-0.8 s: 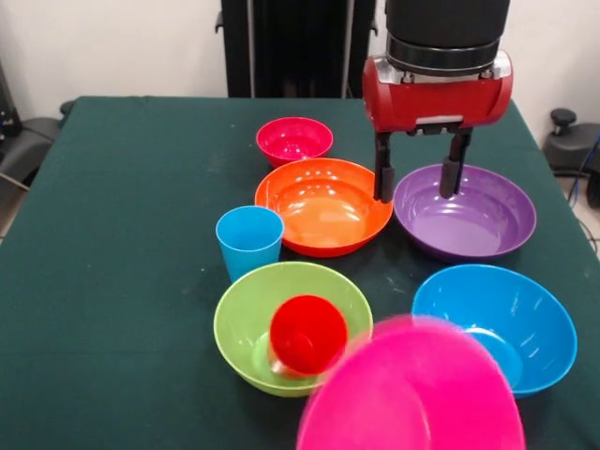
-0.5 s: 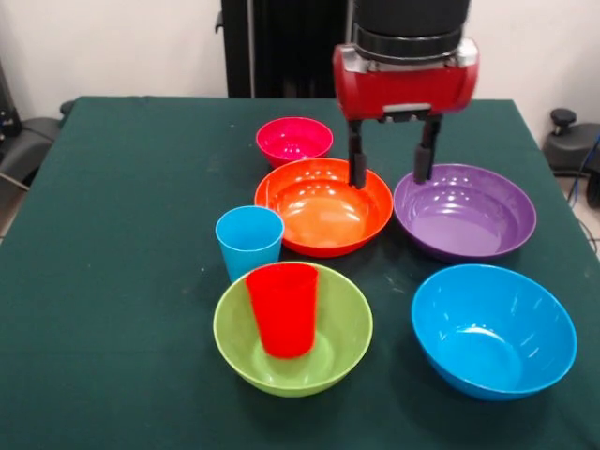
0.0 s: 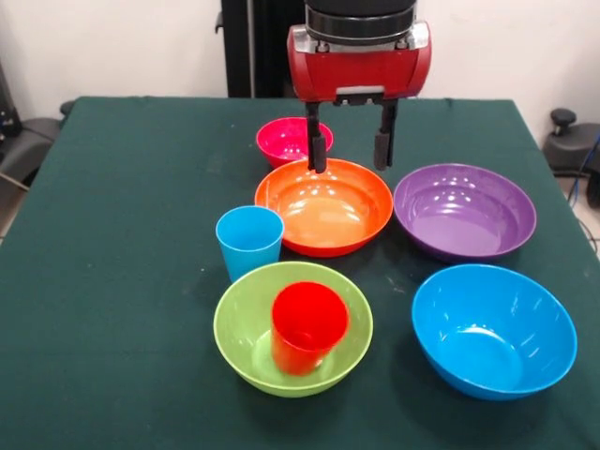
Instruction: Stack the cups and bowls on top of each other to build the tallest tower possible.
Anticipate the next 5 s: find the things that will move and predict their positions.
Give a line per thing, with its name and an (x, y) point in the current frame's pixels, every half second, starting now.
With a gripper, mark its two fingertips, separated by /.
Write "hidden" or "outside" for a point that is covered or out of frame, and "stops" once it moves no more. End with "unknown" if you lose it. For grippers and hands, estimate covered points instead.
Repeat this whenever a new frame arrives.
red cup: (308, 327) (298, 324) stops
gripper: (379, 169)/(331, 172) (378, 170)/(331, 172) (395, 186)/(348, 189) (418, 239)/(371, 242) (395, 289)/(351, 290) (380, 300)/(338, 301) (384, 293)/(341, 293) (398, 265)/(350, 264) (443, 250)/(394, 250) (470, 251)/(423, 253) (449, 285)/(405, 287)

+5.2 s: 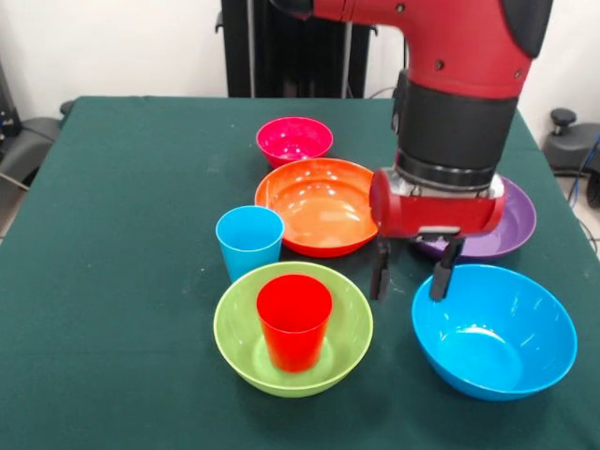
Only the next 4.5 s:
gripper: (437, 298)/(394, 299) (414, 311)/(376, 312) (412, 313)/(374, 314) (414, 314)/(376, 314) (418, 321)/(379, 321) (422, 324)/(382, 323) (434, 335)/(393, 334) (453, 340)/(412, 339) (466, 340)/(426, 339) (472, 341)/(432, 341)

